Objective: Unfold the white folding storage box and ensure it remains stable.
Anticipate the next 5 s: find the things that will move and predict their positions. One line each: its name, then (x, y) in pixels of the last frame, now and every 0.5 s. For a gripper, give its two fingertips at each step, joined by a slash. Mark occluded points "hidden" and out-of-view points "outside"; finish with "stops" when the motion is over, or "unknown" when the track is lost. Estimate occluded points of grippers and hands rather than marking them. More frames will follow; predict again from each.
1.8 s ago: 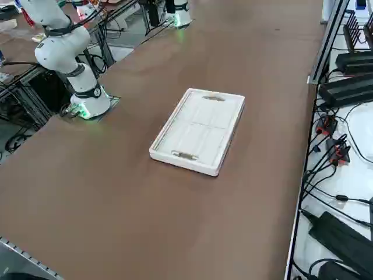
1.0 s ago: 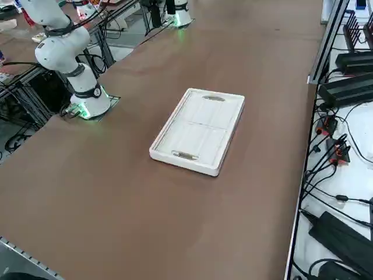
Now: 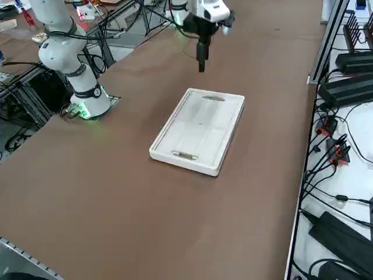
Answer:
gripper: (202, 71)/(206, 59) (216, 92)/(220, 81) (218, 92)/(223, 82) (218, 93)/(223, 85) (217, 95)/(221, 87) (217, 96)/(221, 88) (216, 97)/(219, 90) (214, 97)/(218, 91) (215, 96)/(216, 94) (215, 95)/(216, 94) (217, 89)/(218, 88)

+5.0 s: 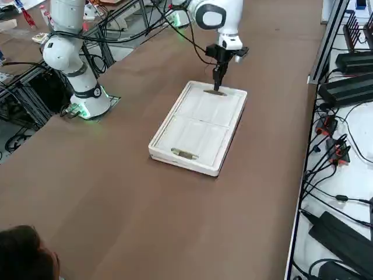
white folding storage box: (198, 128) (199, 126) (198, 124) (198, 121) (198, 121) (200, 120) (203, 118) (204, 118) (205, 118) (208, 120) (212, 123)
gripper: (217, 89)/(218, 88) (219, 85)/(220, 84) (217, 79)/(218, 79) (217, 74)/(218, 74) (218, 72)/(219, 72) (220, 70)/(221, 70) (223, 67)/(225, 67) (225, 67)/(226, 67) (228, 65)/(229, 65) (229, 67)/(231, 67) (227, 69)/(227, 69)

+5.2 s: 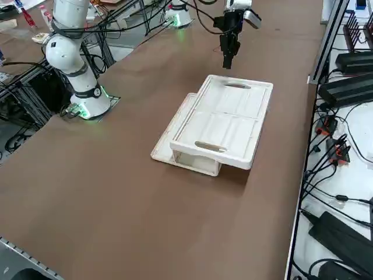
white folding storage box: (214, 125) (214, 125) (214, 125) (214, 125) (214, 125) (214, 125) (214, 125) (214, 125) (213, 124) (210, 121) (208, 119)
gripper: (227, 68)/(227, 68) (229, 65)/(230, 65) (228, 67)/(232, 68) (225, 70)/(235, 71) (228, 78)/(238, 75) (229, 85)/(236, 81) (231, 86)/(235, 83) (232, 86)/(234, 85) (230, 84)/(232, 83) (226, 79)/(228, 78) (222, 73)/(225, 73)

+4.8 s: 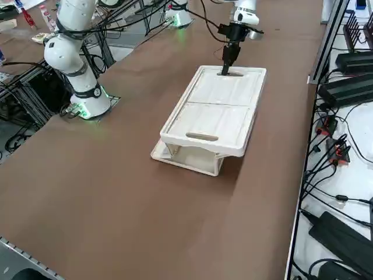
white folding storage box: (209, 120) (206, 118) (204, 117) (204, 116) stops
gripper: (225, 74)/(227, 74) (220, 72)/(222, 72) (217, 72)/(219, 71) (217, 70)/(219, 70) (217, 68)/(220, 68) stops

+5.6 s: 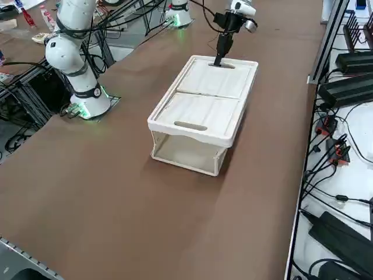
white folding storage box: (202, 114) (203, 114) (204, 114) (204, 114) (202, 114) (200, 113) (198, 113) (196, 113) stops
gripper: (217, 65)/(218, 65) (217, 65)/(219, 65) (219, 65)/(221, 65) (221, 65)/(224, 66) (221, 65)/(223, 66) (217, 63)/(218, 64) (213, 63)/(214, 63) (211, 62)/(212, 63) (210, 62)/(211, 63) (208, 62)/(209, 63) (206, 57)/(209, 60)

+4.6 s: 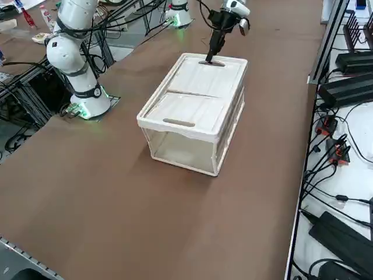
gripper: (208, 61)/(209, 63) (206, 53)/(209, 57) (205, 50)/(209, 54) (203, 44)/(207, 45) (199, 43)/(204, 39) (195, 73)/(200, 66) (185, 91)/(187, 87) (188, 110)/(188, 110) (184, 120)/(184, 119) (181, 124)/(181, 124) (177, 136)/(177, 136)

